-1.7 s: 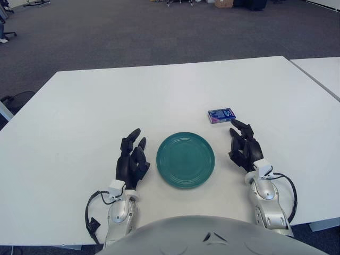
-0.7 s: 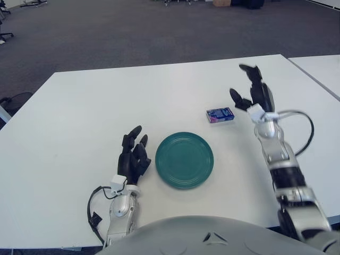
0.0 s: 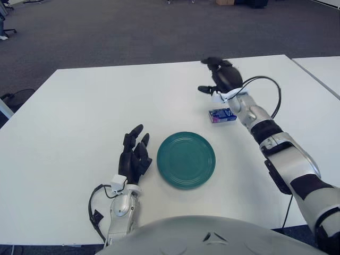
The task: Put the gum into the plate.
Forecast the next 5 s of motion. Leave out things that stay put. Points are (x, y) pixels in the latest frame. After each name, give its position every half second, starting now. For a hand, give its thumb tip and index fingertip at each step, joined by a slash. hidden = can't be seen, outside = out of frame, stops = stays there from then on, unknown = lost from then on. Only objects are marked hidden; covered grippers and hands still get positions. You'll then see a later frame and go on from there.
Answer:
blue gum pack: (221, 115) (221, 115) (221, 115) (221, 115) (221, 115) (221, 115) (222, 115) (226, 119) (237, 134) stops
right robot hand: (199, 88)/(202, 62) (202, 101)/(204, 76) (205, 113)/(206, 89) (208, 119)/(208, 95) (210, 124)/(210, 102) (211, 124)/(211, 104) (214, 123)/(212, 106) (217, 120)/(219, 112) (225, 131)/(227, 124) (214, 116)/(215, 108) (204, 105)/(204, 94)

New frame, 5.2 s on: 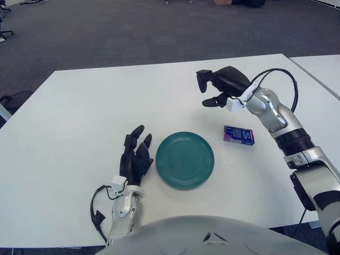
blue gum pack: (237, 134) (237, 134) (237, 134) (237, 134) (237, 134) (237, 134) (237, 134) (237, 134) (237, 127) (240, 120) (242, 120)
right robot hand: (202, 104)/(203, 92) (210, 109)/(206, 94) (220, 110)/(212, 87) (225, 115)/(215, 88) (233, 122)/(223, 93) (234, 130)/(225, 100) (231, 138)/(224, 108) (220, 140)/(219, 111) (216, 130)/(219, 105) (220, 123)/(225, 102) (226, 123)/(230, 105)

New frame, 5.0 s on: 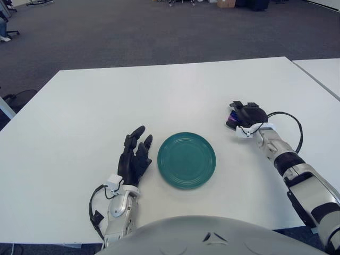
blue gum pack: (242, 120) (243, 122) (245, 124) (246, 125) (246, 126) (246, 126) (244, 124) (235, 108) (205, 109) (195, 129) (195, 146)
right robot hand: (226, 123)/(230, 105) (231, 131)/(234, 111) (231, 134)/(234, 114) (232, 135)/(235, 116) (232, 135)/(236, 118) (232, 135)/(235, 119) (229, 134)/(233, 118) (221, 118)/(223, 102) (192, 123)/(191, 104) (188, 148)/(178, 126) (192, 164)/(176, 142)

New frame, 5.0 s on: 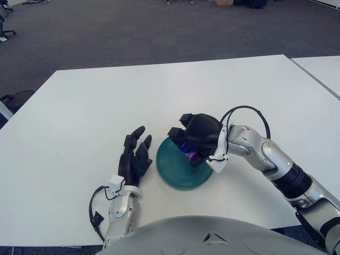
blue gum pack: (195, 146) (196, 160) (193, 158) (192, 161) stops
left robot hand: (142, 143)/(144, 127) (144, 143)/(146, 127) (144, 143)/(146, 126) (140, 143)/(143, 126) (137, 142)/(141, 124) (135, 142)/(141, 124) (139, 142)/(143, 125) (143, 143)/(145, 126) (141, 144)/(143, 127) (140, 146)/(142, 128) (138, 148)/(140, 131)
right robot hand: (192, 164)/(176, 142) (194, 178)/(178, 155) (191, 173)/(172, 149) (192, 175)/(171, 148) (191, 167)/(169, 143) (185, 149)/(167, 123) (201, 134)/(189, 110) (217, 120)/(210, 98) (223, 129)/(218, 107) (221, 135)/(217, 113) (221, 133)/(219, 111)

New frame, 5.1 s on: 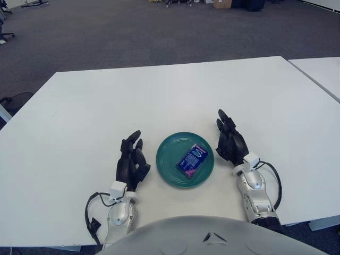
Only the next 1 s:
left robot hand: (138, 149)/(139, 131) (136, 151)/(133, 131) (135, 151)/(131, 131)

